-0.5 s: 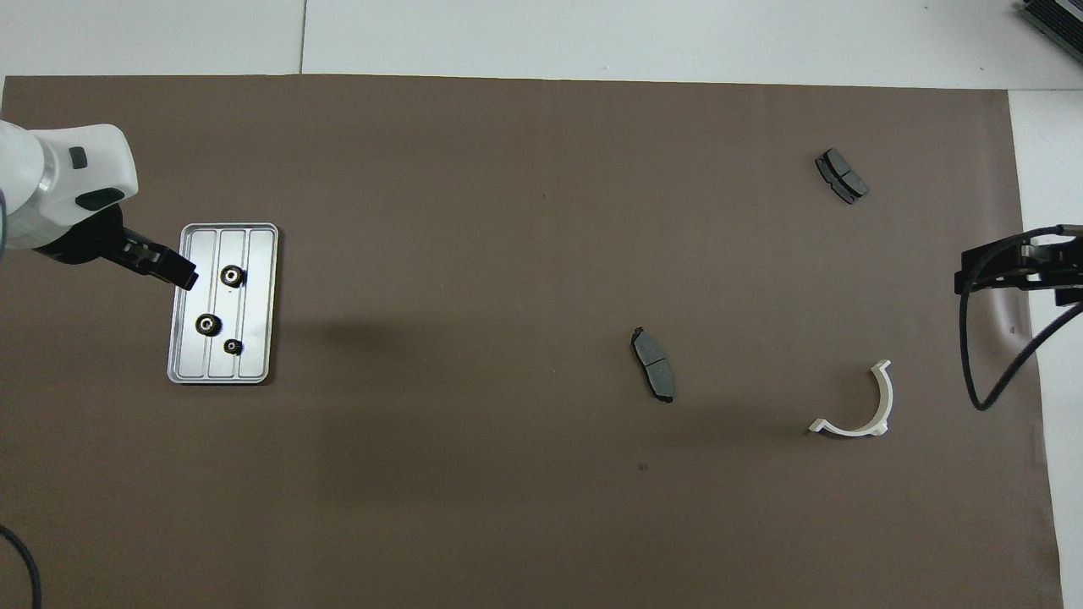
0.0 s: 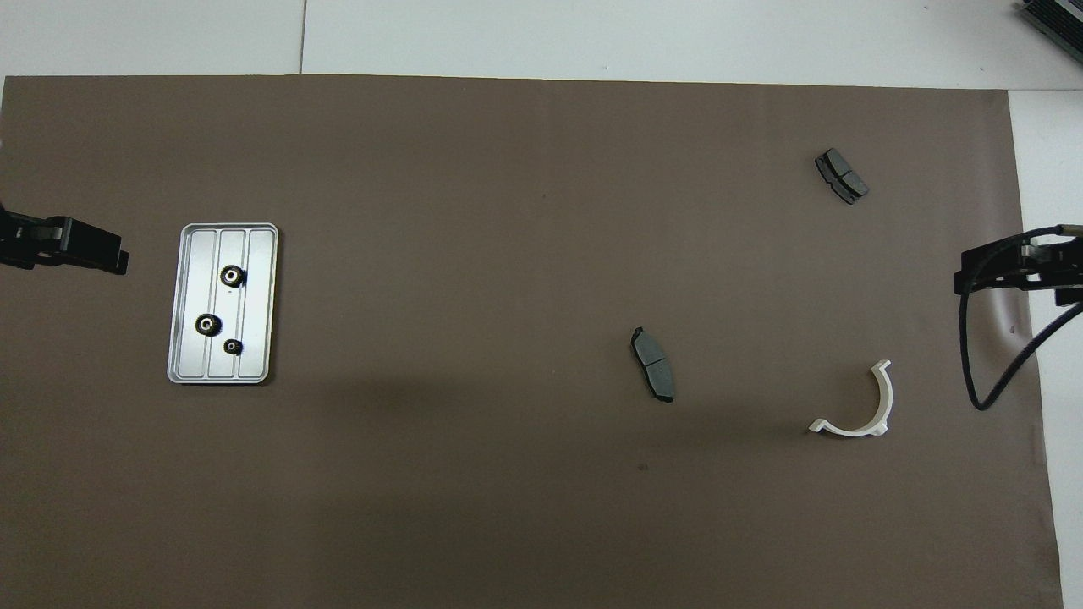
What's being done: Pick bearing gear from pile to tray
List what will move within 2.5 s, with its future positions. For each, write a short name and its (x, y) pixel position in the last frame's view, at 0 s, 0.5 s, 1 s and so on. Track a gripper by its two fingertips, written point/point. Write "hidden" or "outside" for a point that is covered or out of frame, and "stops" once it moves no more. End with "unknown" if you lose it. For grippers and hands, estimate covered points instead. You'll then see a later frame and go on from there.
robot's left gripper: (109, 263)/(11, 258) (109, 268)/(12, 265) (112, 284)/(16, 282) stops

